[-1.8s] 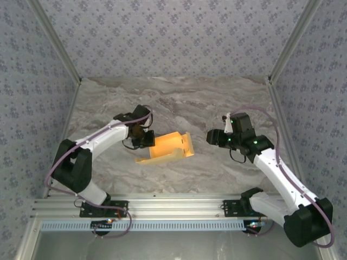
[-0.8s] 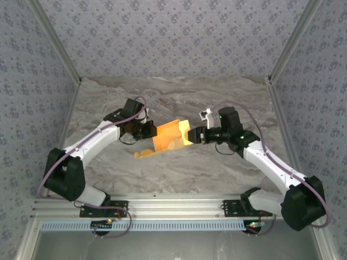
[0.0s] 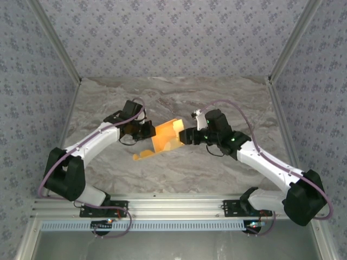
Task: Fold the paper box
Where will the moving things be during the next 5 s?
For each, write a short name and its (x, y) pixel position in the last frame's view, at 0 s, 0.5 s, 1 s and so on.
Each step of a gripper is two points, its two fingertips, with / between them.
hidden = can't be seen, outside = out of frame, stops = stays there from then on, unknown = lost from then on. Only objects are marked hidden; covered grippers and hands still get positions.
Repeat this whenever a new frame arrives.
robot's left gripper: (154, 135)/(155, 135) (157, 130)/(157, 129) (161, 130)/(162, 130) (160, 130)/(161, 130) (158, 129)/(159, 129) (157, 127)/(158, 127) (157, 127)/(158, 127) (157, 126)/(158, 126) (150, 123)/(150, 123) (145, 124)/(146, 124) (139, 127)/(157, 124)
robot's right gripper: (179, 135)/(186, 133) (191, 121)/(199, 122) (190, 130)/(196, 131) (180, 134)/(188, 133) (182, 134)/(190, 132) (185, 135)/(193, 133) (185, 133)/(193, 130) (176, 136)/(184, 133) (178, 128)/(185, 126) (174, 126)/(177, 125) (172, 122)/(174, 121)

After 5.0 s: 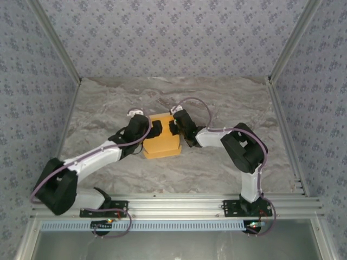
orange paper box: (162, 136) (161, 147) (159, 150) (157, 152) (158, 154) (159, 154) (160, 153) (163, 155) (163, 153) (164, 153) (164, 150)
robot's left gripper: (139, 127)/(157, 124) (134, 120)/(151, 113) (145, 123)/(161, 119) (145, 124)/(161, 121) (141, 131)/(157, 127) (143, 133)/(158, 129) (145, 132)/(160, 127) (148, 133)/(162, 129) (148, 133)/(162, 129) (148, 133)/(162, 128) (148, 132)/(161, 126)
robot's right gripper: (172, 122)/(174, 121) (169, 128)/(170, 127) (163, 130)/(164, 129) (163, 132)/(165, 130) (161, 133)/(162, 132) (160, 134)/(162, 133) (163, 132)/(165, 130) (164, 137)/(168, 132) (173, 138)/(176, 133) (167, 134)/(169, 132) (164, 130)/(166, 128)

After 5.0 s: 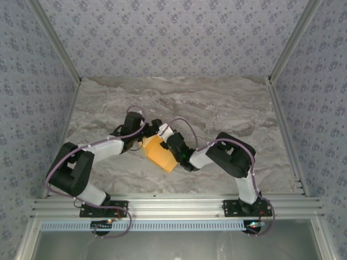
robot's left gripper: (148, 132)/(161, 126) (149, 133)/(162, 127) (147, 131)/(160, 125) (149, 130)/(162, 124) (152, 132)/(166, 126) (149, 128)/(164, 124) (159, 114)/(176, 119) (158, 121)/(172, 126) (161, 126)/(171, 129) (163, 127)/(169, 129) (166, 121)/(171, 125)
robot's right gripper: (164, 130)/(166, 128) (164, 131)/(169, 127) (163, 127)/(166, 126) (164, 127)/(168, 126) (168, 138)/(173, 134) (178, 135)/(183, 130) (200, 126)/(209, 120) (201, 132)/(211, 125) (203, 133)/(213, 126) (203, 134)/(214, 126) (195, 132)/(207, 122)

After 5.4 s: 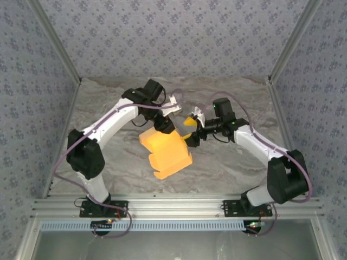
orange paper box: (166, 151) (167, 152) (167, 152) (168, 150) (169, 149) (170, 148) (172, 148) (177, 140) (180, 126) (178, 118) (177, 114)
robot's left gripper: (171, 125)/(173, 131) (173, 127)/(174, 133) (175, 129)/(175, 135) (175, 127)/(175, 134) (175, 125)/(175, 134) (177, 124)/(177, 132) (177, 123)/(178, 129) (171, 116)/(176, 119) (160, 118)/(166, 115) (158, 117)/(161, 111) (160, 122)/(161, 115)
robot's right gripper: (181, 139)/(185, 125) (180, 142)/(181, 129) (177, 139)/(177, 129) (177, 137)/(178, 129) (177, 136)/(178, 128) (179, 134)/(180, 127) (183, 132)/(187, 120) (198, 122)/(208, 112) (200, 125)/(210, 122) (195, 133)/(201, 142) (188, 122)/(186, 136)

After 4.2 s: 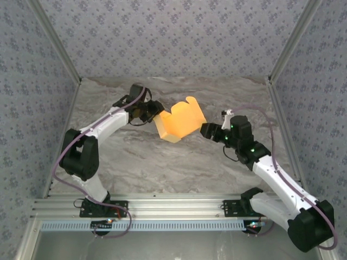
orange paper box: (179, 120) (178, 117) (176, 113) (175, 109) (174, 109) (177, 107) (187, 103) (193, 98) (189, 93) (185, 90) (182, 93)
robot's left gripper: (157, 116)/(162, 111) (157, 118)/(160, 111) (158, 123)/(159, 115) (156, 124)/(156, 116) (155, 124)/(155, 116) (155, 123)/(155, 116) (156, 124)/(157, 106) (153, 128)/(159, 115) (162, 115)/(167, 110) (169, 102)/(169, 101) (170, 101)/(170, 101)
robot's right gripper: (201, 127)/(210, 128) (191, 134)/(195, 148) (186, 118)/(183, 132) (182, 118)/(180, 128) (179, 119)/(177, 129) (179, 122)/(178, 128) (190, 116)/(190, 122) (206, 108)/(208, 113) (205, 103)/(207, 105) (202, 98)/(203, 100) (200, 98)/(201, 101)

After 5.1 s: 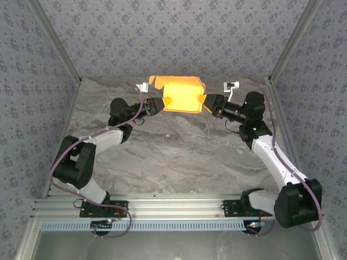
orange paper box: (182, 94) (178, 100) (176, 99) (172, 101) (170, 102) (170, 112) (173, 122) (173, 122) (173, 122) (173, 124) (173, 126)
robot's left gripper: (170, 101)/(170, 100) (168, 102)/(169, 101) (166, 102)/(167, 101) (162, 105)/(164, 103) (157, 109)/(161, 107) (157, 124)/(161, 121) (156, 129)/(169, 123) (143, 107)/(155, 100) (154, 111)/(159, 95) (160, 113)/(163, 98) (160, 121)/(163, 106)
robot's right gripper: (199, 98)/(201, 102) (198, 99)/(201, 103) (194, 100)/(199, 105) (187, 105)/(193, 111) (190, 107)/(197, 113) (206, 113)/(216, 118) (205, 111)/(216, 116) (203, 100)/(210, 113) (190, 101)/(192, 115) (187, 103)/(189, 114) (186, 106)/(189, 118)

